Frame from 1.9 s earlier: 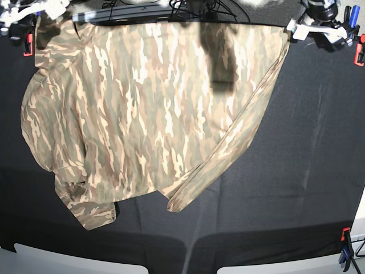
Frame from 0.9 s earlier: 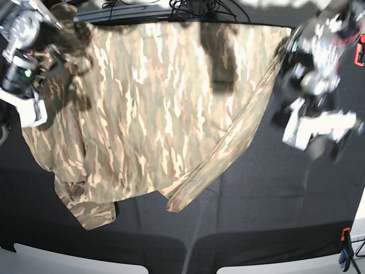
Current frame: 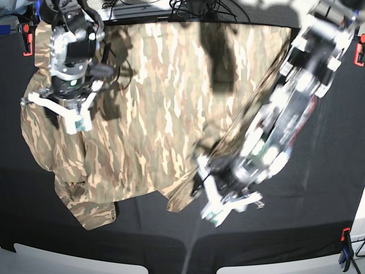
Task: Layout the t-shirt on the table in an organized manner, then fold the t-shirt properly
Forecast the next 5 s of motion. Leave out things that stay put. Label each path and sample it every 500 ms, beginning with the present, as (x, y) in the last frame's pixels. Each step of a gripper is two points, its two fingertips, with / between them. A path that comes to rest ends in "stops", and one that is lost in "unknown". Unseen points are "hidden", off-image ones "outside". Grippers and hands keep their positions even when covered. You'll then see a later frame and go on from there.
camouflage t-shirt: (143, 108) (143, 108) (143, 108) (146, 111) (152, 115) (160, 119) (172, 124) (180, 127) stops
robot's left gripper: (208, 203)/(192, 193) (178, 217)/(165, 206) (199, 186)/(186, 178) (207, 184)/(207, 184) (248, 198)/(247, 198) (309, 197)/(308, 196) (317, 195)/(311, 193) (309, 216)/(298, 211) (238, 217)/(226, 212) (221, 176)/(210, 169) (220, 174)/(209, 167)
robot's right gripper: (61, 127)/(50, 128) (52, 121)/(42, 120) (53, 116)/(42, 115) (53, 116)/(42, 115) (53, 116)/(42, 115) (53, 117)/(42, 116) (52, 127)/(41, 126) (81, 142)/(70, 143) (78, 139)/(69, 140) (67, 157)/(59, 157) (52, 154)/(44, 151)

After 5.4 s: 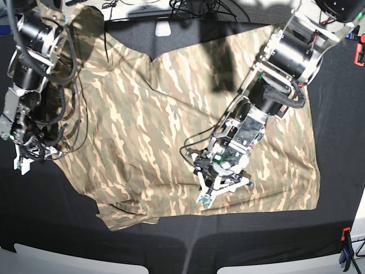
robot's right gripper: (62, 149)/(55, 146) (72, 140)/(71, 140) (49, 101)/(49, 101) (8, 44)/(8, 44) (5, 92)/(2, 92) (46, 153)/(35, 155) (84, 167)/(72, 169) (83, 150)/(72, 151) (79, 135)/(79, 135) (73, 130)/(73, 130) (53, 168)/(41, 170)

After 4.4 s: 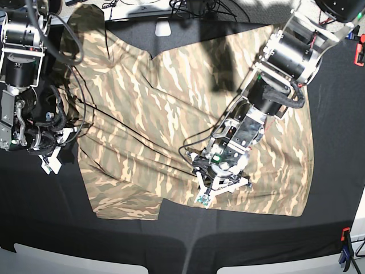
robot's left gripper: (221, 173)/(210, 166) (221, 173)/(210, 166) (222, 172)/(211, 166) (222, 172)/(211, 165) (222, 172)/(211, 165) (224, 175)/(213, 168) (230, 186)/(219, 179) (238, 207)/(227, 200) (265, 148)/(254, 137) (280, 74)/(272, 61) (280, 25)/(272, 12)
robot's right gripper: (73, 130)/(73, 130) (60, 145)/(48, 149) (82, 188)/(69, 189) (92, 168)/(79, 168) (87, 183)/(87, 183) (70, 246)/(70, 246) (71, 234)/(69, 234) (102, 214)/(98, 215) (60, 189)/(56, 190) (57, 115)/(52, 117) (43, 106)/(38, 108)

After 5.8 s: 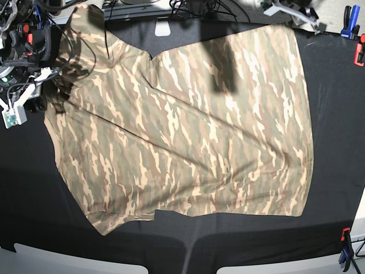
robot's left gripper: (290, 27)/(283, 15) (299, 39)/(291, 28) (291, 40)/(283, 29) (288, 39)/(288, 39) (293, 40)/(292, 40) (293, 42)/(293, 42) (293, 42)/(293, 42) (293, 42)/(293, 42) (295, 51)/(295, 50) stops
robot's right gripper: (46, 107)/(41, 109) (46, 107)/(41, 108) (46, 106)/(41, 108) (55, 111)/(50, 113) (61, 101)/(56, 104) (65, 72)/(60, 75) (109, 46)/(106, 50) (110, 29)/(108, 34) (77, 1)/(70, 15) outside/(82, 11) (96, 3)/(90, 17)

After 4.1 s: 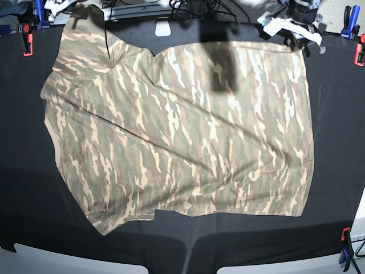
camouflage t-shirt: (179, 128) (179, 128) (179, 128) (179, 128) (178, 125) (179, 119) (180, 116) (179, 123) (178, 135) (179, 144) (180, 152)
robot's left gripper: (295, 51)/(294, 50) (295, 51)/(295, 50) (295, 51)/(295, 50) (296, 50)/(296, 50) (299, 49)/(299, 49) (317, 38)/(317, 38) (322, 42)/(322, 42) (297, 95)/(297, 95) (292, 132)/(292, 132) (303, 148)/(303, 147) (310, 149)/(310, 149)
robot's right gripper: outside/(69, 12) outside/(82, 12) (98, 8)/(91, 22) (94, 13)/(89, 23) outside outside (72, 23)/(72, 24) (83, 84)/(83, 84) (88, 133)/(87, 133) (96, 162)/(95, 163) (96, 180)/(96, 180)

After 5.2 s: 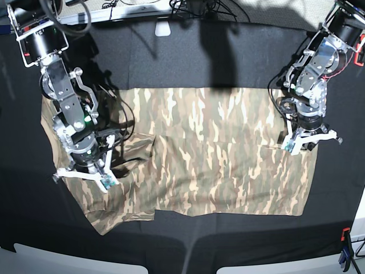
robot's left gripper: (310, 149)/(310, 149) (310, 149)/(310, 148) (306, 154)/(306, 154) (302, 159)/(302, 159) (310, 164)/(299, 157) (324, 161)/(313, 152) (313, 113)/(308, 100) (310, 110)/(305, 97) (306, 103)/(305, 100) (298, 112)/(298, 112) (300, 111)/(299, 111)
robot's right gripper: (94, 178)/(94, 179) (75, 176)/(75, 176) (81, 180)/(81, 180) (88, 183)/(88, 183) (92, 183)/(79, 189) (84, 183)/(71, 188) (79, 171)/(66, 177) (78, 170)/(65, 177) (79, 139)/(68, 147) (62, 87)/(53, 98) (66, 97)/(57, 108)

